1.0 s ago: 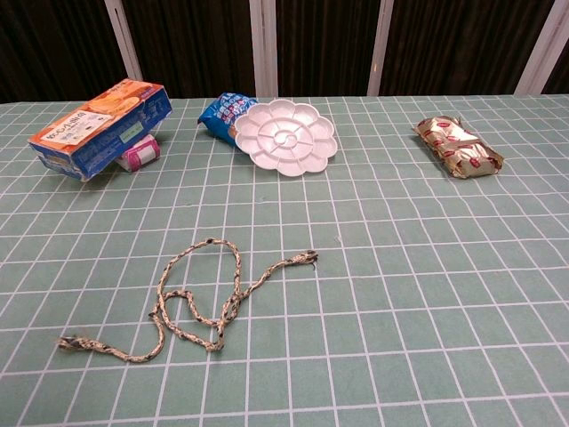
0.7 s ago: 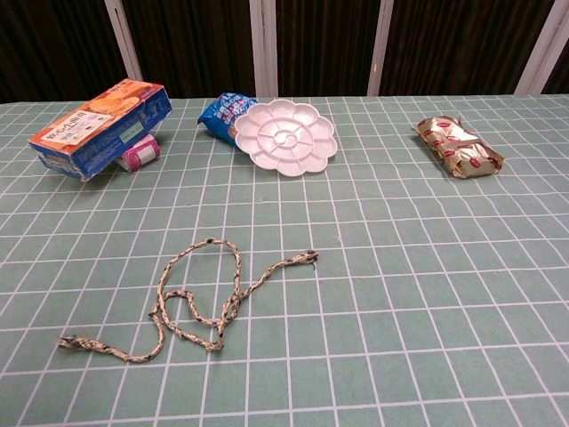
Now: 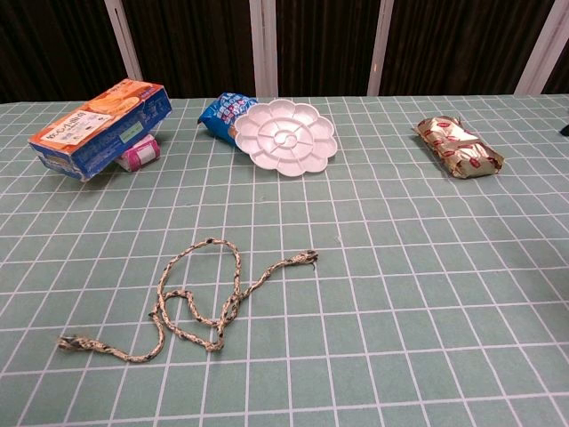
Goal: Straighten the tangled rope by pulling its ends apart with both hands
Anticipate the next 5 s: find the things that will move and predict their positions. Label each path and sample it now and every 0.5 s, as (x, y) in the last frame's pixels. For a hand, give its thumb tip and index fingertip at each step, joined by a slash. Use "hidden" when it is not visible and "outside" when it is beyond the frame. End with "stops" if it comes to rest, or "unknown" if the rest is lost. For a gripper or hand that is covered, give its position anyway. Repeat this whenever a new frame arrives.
beige speckled rope: (194, 303) (194, 303) (194, 303) (194, 303) (194, 303) (194, 304) (196, 305) (198, 301) (207, 292) (218, 285) (218, 285)
left robot hand: outside outside outside outside outside outside outside outside outside (30, 339)/(60, 291) (92, 357)/(109, 330)
right robot hand: (567, 197)/(562, 133) (426, 238)/(394, 181) (331, 259)/(312, 221) (297, 278)/(286, 251) (275, 288)/(270, 269) (270, 283)/(271, 272) (273, 285)/(276, 277) (289, 262)/(293, 255) (320, 229)/(325, 222) (342, 210)/(348, 204) (343, 211)/(349, 205)

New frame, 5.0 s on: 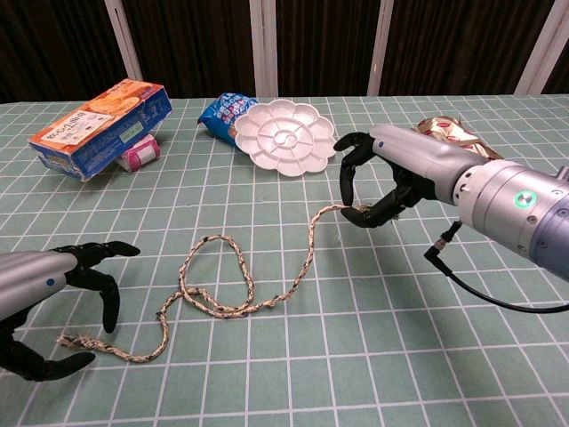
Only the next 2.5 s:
beige speckled rope: (218, 285) (220, 284) (224, 277) (253, 228) (279, 208) (284, 220)
left robot hand: (92, 357)/(109, 330) (128, 359)/(133, 351) (120, 342)/(120, 335) (0, 242)/(0, 233) outside outside
right robot hand: (343, 211)/(349, 205) (348, 210)/(353, 204) (358, 204)/(363, 197) (471, 175)/(477, 169) outside outside

